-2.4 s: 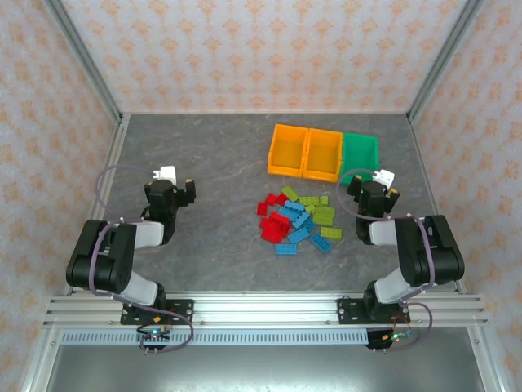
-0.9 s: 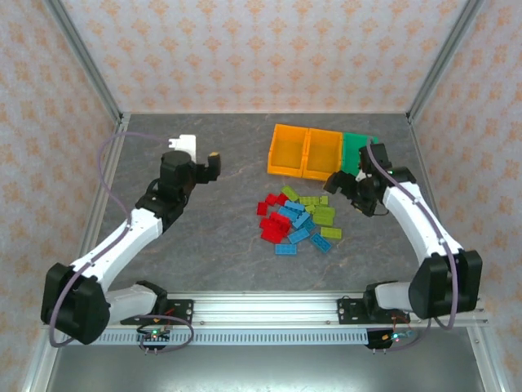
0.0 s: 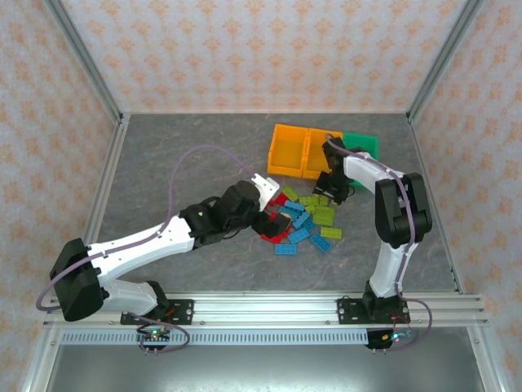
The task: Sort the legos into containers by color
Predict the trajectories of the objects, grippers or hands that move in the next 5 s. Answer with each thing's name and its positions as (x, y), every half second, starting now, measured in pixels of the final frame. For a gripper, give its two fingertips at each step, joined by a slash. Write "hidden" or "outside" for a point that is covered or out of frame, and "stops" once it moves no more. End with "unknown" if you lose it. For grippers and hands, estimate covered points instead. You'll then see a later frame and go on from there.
small green lego brick: (324, 200) hidden (364, 156) (355, 152) hidden hidden hidden (353, 152) stops
red lego brick: hidden hidden hidden (262, 208) hidden hidden (262, 208) hidden hidden hidden (285, 155)
robot's left gripper: (262, 196)/(287, 216) (261, 194)/(286, 212) (261, 193)/(287, 209) (246, 186)/(273, 184) (245, 204)/(264, 205) (251, 205)/(263, 206) (258, 199)/(265, 200) (284, 121)/(290, 121) (280, 134)/(294, 134) (259, 131)/(275, 133) (210, 168)/(233, 175)
robot's right gripper: (319, 196)/(331, 201) (326, 191)/(332, 194) (364, 154)/(370, 159) (354, 140)/(368, 151) (338, 162)/(356, 178) (336, 172)/(355, 188) (335, 165)/(354, 181) (341, 169)/(361, 185) (346, 179)/(367, 194) (303, 200)/(324, 201) (281, 248)/(309, 238)

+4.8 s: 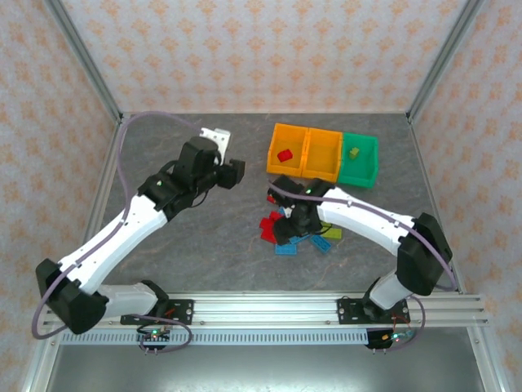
long blue lego brick: (285, 249) (285, 250) (285, 250) hidden hidden (325, 152) (325, 150) stops
robot's left gripper: (221, 157)/(240, 162) (203, 179)/(228, 184) (194, 191)/(219, 195) (193, 192)/(219, 196) (203, 198)/(232, 200) (218, 189)/(249, 193) (227, 188)/(257, 194) (231, 191)/(260, 198) (231, 190)/(260, 197) (232, 190)/(261, 197) (231, 195)/(259, 203)
robot's right gripper: (284, 237)/(305, 229) (278, 256)/(306, 250) (278, 250)/(296, 247) (288, 207)/(307, 208) (321, 138)/(337, 144) (316, 135)/(338, 142) (329, 204)/(352, 214) (318, 210)/(339, 217) (314, 213)/(335, 217) (326, 197)/(340, 201) (335, 178)/(349, 186)

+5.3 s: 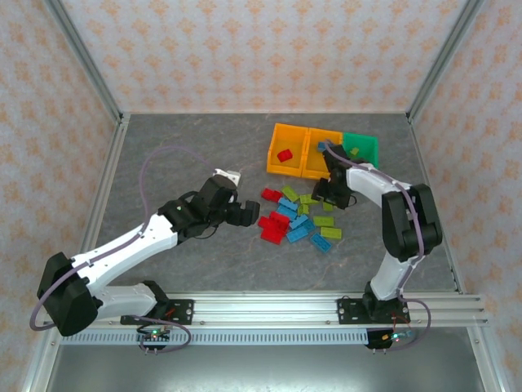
long green lego brick: (329, 203) (329, 203) (330, 203) (330, 203) hidden hidden (358, 163) hidden (358, 165) stops
robot's left gripper: (225, 200)/(254, 207) (226, 200)/(255, 207) (226, 200)/(255, 207) (225, 201)/(254, 207) (231, 205)/(259, 214) (247, 205)/(272, 218) (257, 201)/(282, 215) (259, 194)/(282, 198) (256, 191)/(273, 186) (259, 200)/(271, 192) (261, 201)/(272, 193)
robot's right gripper: (319, 199)/(334, 204) (323, 199)/(334, 202) (328, 197)/(342, 203) (325, 200)/(340, 205) (329, 204)/(339, 208) (357, 163)/(366, 169) (354, 150)/(368, 158) (334, 177)/(352, 189) (340, 189)/(359, 202) (344, 192)/(365, 205) (325, 197)/(345, 208)

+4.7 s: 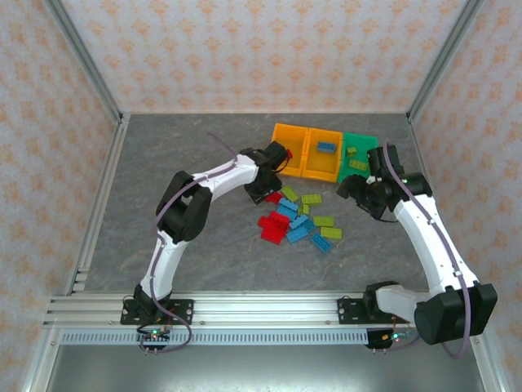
small red lego brick: (268, 195) (267, 195) hidden (290, 145) (291, 145) (293, 147) hidden hidden hidden (294, 145) (294, 145)
long green lego brick: (290, 194) (290, 194) (290, 194) (290, 194) (290, 194) (290, 194) (290, 194) (290, 194) hidden hidden (353, 157)
robot's left gripper: (260, 200)/(271, 192) (262, 199)/(270, 194) (267, 176)/(275, 171) (282, 144)/(289, 140) (285, 134)/(298, 127) (250, 128)/(267, 129) (213, 164)/(234, 170) (212, 170)/(235, 180) (206, 183)/(230, 192) (208, 182)/(232, 192) (209, 186)/(233, 204)
robot's right gripper: (344, 193)/(364, 206) (324, 198)/(343, 208) (322, 196)/(341, 205) (325, 194)/(344, 204) (325, 193)/(345, 203) (299, 190)/(320, 194) (287, 190)/(304, 190) (283, 194)/(299, 195) (291, 193)/(294, 193) (345, 145)/(348, 147) (357, 134)/(371, 142)

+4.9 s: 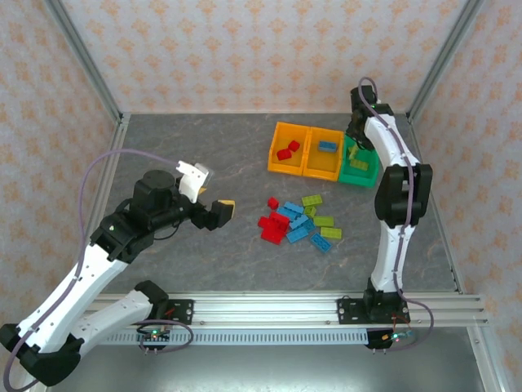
long green lego brick: (354, 151) (352, 164) (352, 168) (352, 168) (352, 168) hidden hidden (352, 168) stops
long blue lego brick: (321, 243) (321, 243) (318, 244) (312, 247) (309, 245) hidden hidden (321, 158) stops
robot's left gripper: (209, 185)/(233, 202) (212, 191)/(235, 210) (218, 197)/(238, 218) (218, 200)/(238, 222) (223, 203)/(240, 228) (224, 204)/(241, 229) (218, 202)/(237, 226) (218, 201)/(238, 224) (221, 203)/(241, 224) stops
robot's right gripper: (358, 135)/(370, 143) (340, 163)/(356, 172) (314, 242)/(342, 242) (304, 250)/(324, 244) (306, 240)/(314, 240) (317, 158)/(324, 161) (321, 143)/(336, 150) (340, 177)/(355, 189) (334, 227)/(356, 244) (318, 234)/(342, 239) (323, 233)/(340, 236)

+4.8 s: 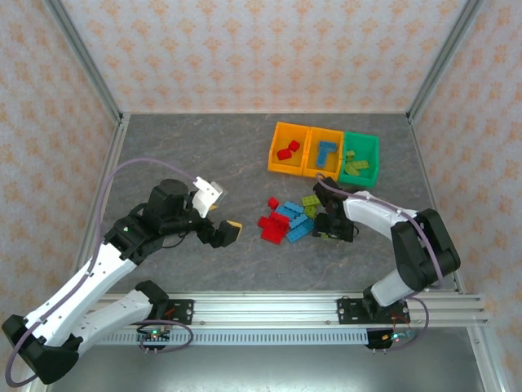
long green lego brick: (330, 234) hidden (356, 160) (359, 165) stops
small red lego brick: (273, 203) (273, 203) (273, 203) (273, 203) (273, 203) (273, 203) (272, 203) (266, 198) hidden (279, 158) (279, 158)
robot's left gripper: (220, 204)/(240, 226) (219, 205)/(240, 226) (219, 205)/(240, 225) (218, 202)/(242, 214) (259, 197)/(277, 201) (262, 199)/(280, 201) (265, 202)/(277, 203) (261, 198)/(270, 198) (285, 130)/(294, 129) (280, 133)/(295, 132) (232, 133)/(253, 136)
robot's right gripper: (321, 235)/(341, 238) (332, 213)/(348, 218) (352, 157)/(364, 168) (349, 146)/(366, 162) (346, 175)/(364, 193) (348, 186)/(366, 206) (344, 187)/(363, 207) (331, 190)/(349, 209) (326, 184)/(344, 204) (333, 189)/(351, 209) (298, 205)/(323, 211)

